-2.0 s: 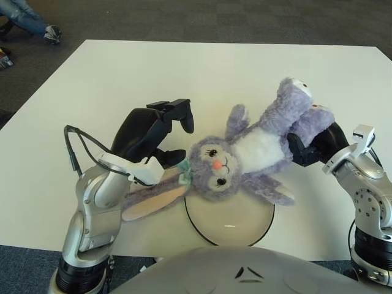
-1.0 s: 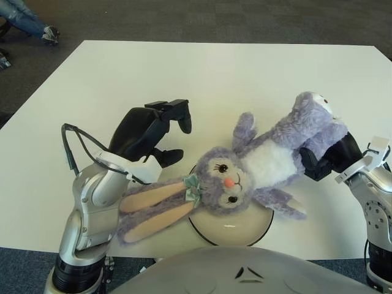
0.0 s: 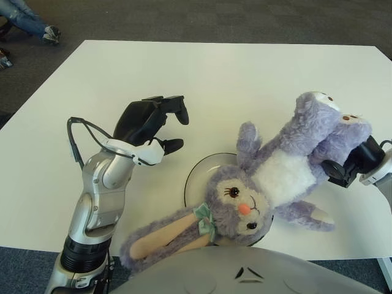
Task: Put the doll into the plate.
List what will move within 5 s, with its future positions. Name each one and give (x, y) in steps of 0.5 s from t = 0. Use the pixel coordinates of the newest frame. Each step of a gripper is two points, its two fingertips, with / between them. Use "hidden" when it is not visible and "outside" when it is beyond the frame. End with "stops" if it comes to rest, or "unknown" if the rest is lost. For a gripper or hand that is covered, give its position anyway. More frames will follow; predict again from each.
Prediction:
purple plush bunny doll: (262, 185) (262, 184) (268, 193) (251, 186) (244, 181) (243, 179) (241, 178) (242, 178) stops
left gripper: (183, 143)/(186, 124) (186, 142)/(189, 123) (186, 139)/(188, 121) (189, 140)/(191, 121) (189, 140)/(192, 122) (190, 141)/(192, 122) (191, 141)/(193, 122) (191, 140)/(193, 121) (191, 136)/(193, 118) (190, 129)/(191, 113) (181, 113)/(181, 100)
right gripper: (324, 163)/(331, 146) (325, 164)/(331, 146) (350, 176)/(350, 157) (326, 164)/(298, 135) (322, 168)/(272, 122) (315, 166)/(269, 117) (306, 162)/(267, 113) (313, 135)/(279, 89) (326, 95)/(298, 57) (324, 78)/(298, 46) (321, 75)/(300, 53)

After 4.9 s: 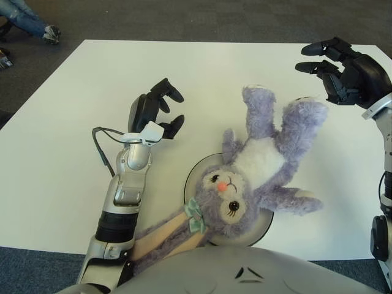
left gripper: (183, 115)/(183, 101) (173, 107)/(173, 95) (166, 99)/(165, 88) (163, 92)/(162, 82) (165, 89)/(164, 80) (169, 90)/(170, 81) (171, 94)/(176, 86) (167, 96)/(174, 90) (166, 99)/(173, 91) (162, 101)/(168, 92) (163, 103)/(167, 94)
right gripper: (323, 75)/(301, 52) (310, 74)/(296, 55) (299, 73)/(292, 60) (293, 74)/(289, 68) (294, 81)/(290, 77) (294, 87)/(292, 84) (293, 95)/(292, 91) (289, 101)/(289, 96) (288, 101)/(288, 96) (287, 103)/(287, 97) (284, 108)/(285, 101)

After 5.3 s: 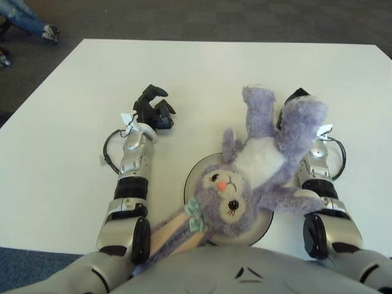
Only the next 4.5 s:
left gripper: (164, 105)/(167, 96) (164, 101)/(167, 96) (164, 100)/(167, 96) (166, 100)/(170, 96) (168, 100)/(171, 96) (169, 101)/(172, 96) (170, 103)/(173, 98) (171, 104)/(174, 100) stops
right gripper: (282, 111)/(284, 104) (287, 105)/(289, 99) (290, 102)/(292, 97) (290, 102)/(292, 97) (288, 104)/(289, 99) (284, 107)/(286, 101) (283, 108)/(285, 102) (282, 110)/(284, 103) stops

